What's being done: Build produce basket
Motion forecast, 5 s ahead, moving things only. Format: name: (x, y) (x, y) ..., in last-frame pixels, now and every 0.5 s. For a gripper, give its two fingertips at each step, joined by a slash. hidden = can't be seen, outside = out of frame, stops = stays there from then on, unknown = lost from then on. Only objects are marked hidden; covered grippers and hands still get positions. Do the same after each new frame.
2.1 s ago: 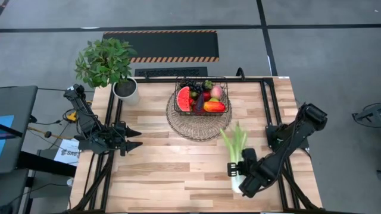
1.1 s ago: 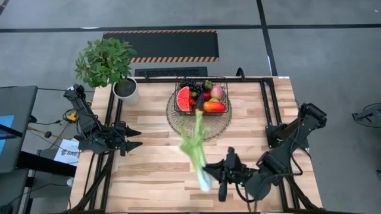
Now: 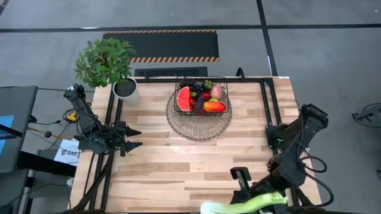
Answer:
green and white celery: (244, 206) (207, 106) (199, 74) (198, 64) (199, 64) (199, 73) (198, 82) (199, 83) stops
robot's right gripper: outside (203, 126)/(203, 125) (210, 87)/(211, 86) (213, 75)/(213, 75) (209, 75)/(210, 75) (208, 82)/(208, 81) (208, 88)/(208, 87) (209, 92)/(209, 91) (207, 94)/(209, 88) (202, 91)/(205, 82) (211, 95)/(217, 84)

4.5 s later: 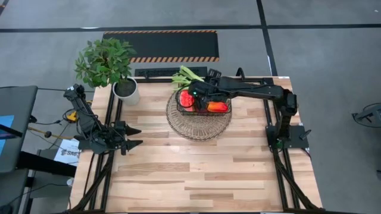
robot's left gripper: (142, 132)/(143, 141) (139, 127)/(139, 137) (135, 122)/(134, 134) (135, 122)/(134, 134) (135, 124)/(133, 136) (119, 114)/(110, 129) (126, 137)/(114, 151) (138, 140)/(131, 155) (137, 154)/(127, 168) (145, 144)/(137, 158) (143, 149)/(133, 161)
robot's right gripper: (202, 91)/(205, 82) (211, 95)/(217, 84) (243, 97)/(252, 87) (225, 119)/(233, 114) (188, 148)/(187, 136) (225, 126)/(224, 114) (239, 126)/(237, 117) (235, 133)/(234, 126) (240, 139)/(237, 129) stops

